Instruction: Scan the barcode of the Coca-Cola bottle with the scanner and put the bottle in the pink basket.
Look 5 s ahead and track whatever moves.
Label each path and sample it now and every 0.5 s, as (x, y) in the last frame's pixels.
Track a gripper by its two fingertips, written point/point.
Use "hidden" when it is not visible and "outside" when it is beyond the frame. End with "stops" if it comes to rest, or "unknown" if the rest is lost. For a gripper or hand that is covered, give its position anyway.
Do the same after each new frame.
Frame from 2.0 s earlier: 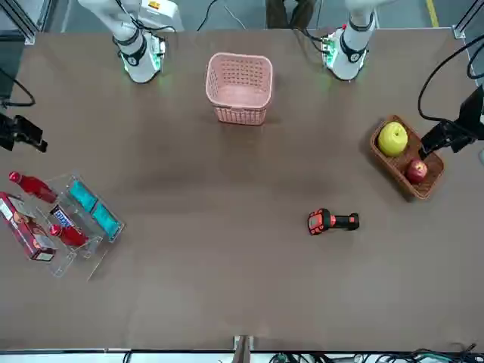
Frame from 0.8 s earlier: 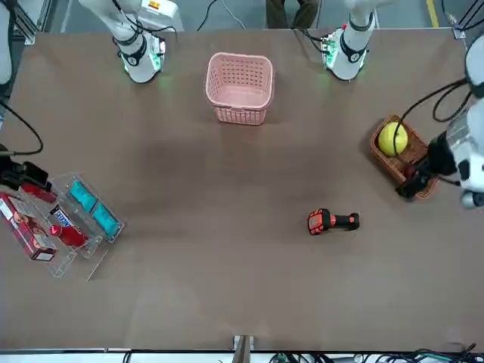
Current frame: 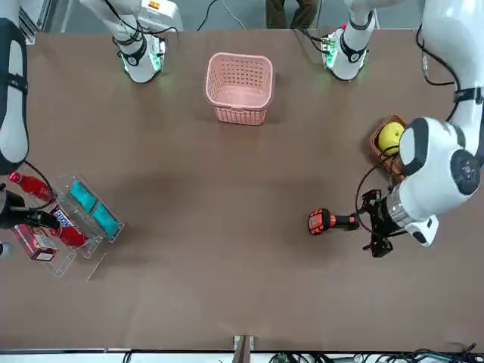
red Coca-Cola bottle: (70, 235) (70, 235) (70, 235) (70, 235) (70, 235) (70, 235) (67, 229) (79, 208) (137, 200) (196, 195) (230, 198)
orange and black barcode scanner: (332, 222) (332, 222) (332, 222) (332, 222) (332, 222) (332, 222) (332, 222) (331, 223) (338, 229) (332, 238) (314, 231)
left gripper: (57, 230)/(58, 220) (62, 232)/(63, 223) (66, 234)/(68, 224) (66, 234)/(67, 224) (66, 234)/(68, 225) (65, 234)/(66, 226) (58, 225)/(59, 218) (67, 203)/(69, 195) (125, 196)/(129, 188) (184, 190)/(189, 182) (217, 192)/(223, 184)
right gripper: (368, 250)/(361, 219) (349, 246)/(343, 216) (341, 240)/(336, 213) (342, 236)/(338, 213) (340, 233)/(337, 214) (339, 232)/(337, 215) (339, 230)/(337, 215) (338, 230)/(337, 217) (343, 235)/(343, 223) (341, 243)/(339, 231) (323, 237)/(322, 225)

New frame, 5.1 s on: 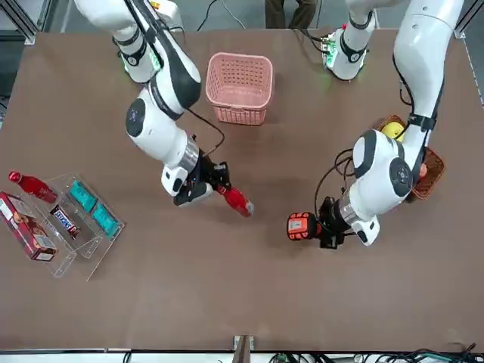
red Coca-Cola bottle: (236, 200) (253, 213) (265, 206) (264, 206) (262, 195) (262, 194) (262, 194) (263, 182) (240, 125) (229, 91) (235, 92)
orange and black barcode scanner: (310, 228) (306, 219) (302, 214) (303, 215) (303, 215) (303, 215) (303, 215) (303, 215) (305, 215) (312, 217) (326, 221)
left gripper: (222, 193)/(228, 185) (239, 204)/(246, 197) (252, 198)/(258, 191) (250, 198)/(256, 191) (249, 188)/(255, 181) (247, 186)/(253, 179) (247, 186)/(253, 179) (247, 174)/(253, 166) (228, 118)/(235, 111) (220, 84)/(227, 79) (228, 84)/(236, 80)
right gripper: (319, 235)/(318, 223) (312, 226)/(313, 214) (308, 222)/(310, 210) (309, 222)/(311, 211) (309, 222)/(311, 211) (309, 222)/(311, 211) (309, 222)/(311, 211) (309, 222)/(311, 211) (310, 222)/(313, 211) (317, 224)/(319, 212) (332, 227)/(332, 215)

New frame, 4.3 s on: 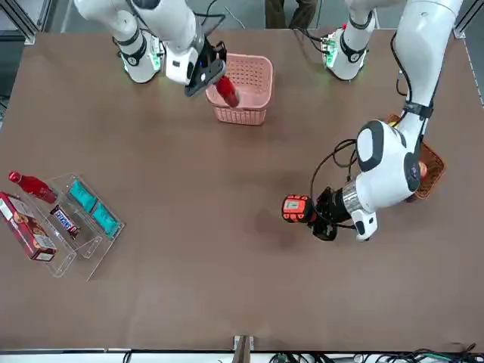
red Coca-Cola bottle: (226, 91) (232, 92) (238, 93) (243, 96) (245, 100) stops
orange and black barcode scanner: (306, 216) (320, 219) (334, 223) (342, 224) (341, 221) stops
left gripper: (216, 84)/(224, 78) (224, 84)/(232, 80) (233, 85)/(241, 81) (238, 87)/(247, 84) (237, 93)/(246, 90) (221, 99)/(231, 100) (205, 104)/(215, 109) (152, 132)/(159, 131) (77, 152)/(81, 143) (42, 140)/(47, 131) (35, 133)/(39, 125)
right gripper: (312, 222)/(314, 211) (326, 226)/(327, 214) (340, 229)/(339, 217) (347, 230)/(346, 218) (345, 229)/(346, 216) (349, 233)/(350, 215) (352, 237)/(354, 214) (379, 240)/(383, 220) (409, 240)/(412, 227) (433, 224)/(430, 214) (448, 203)/(444, 193)

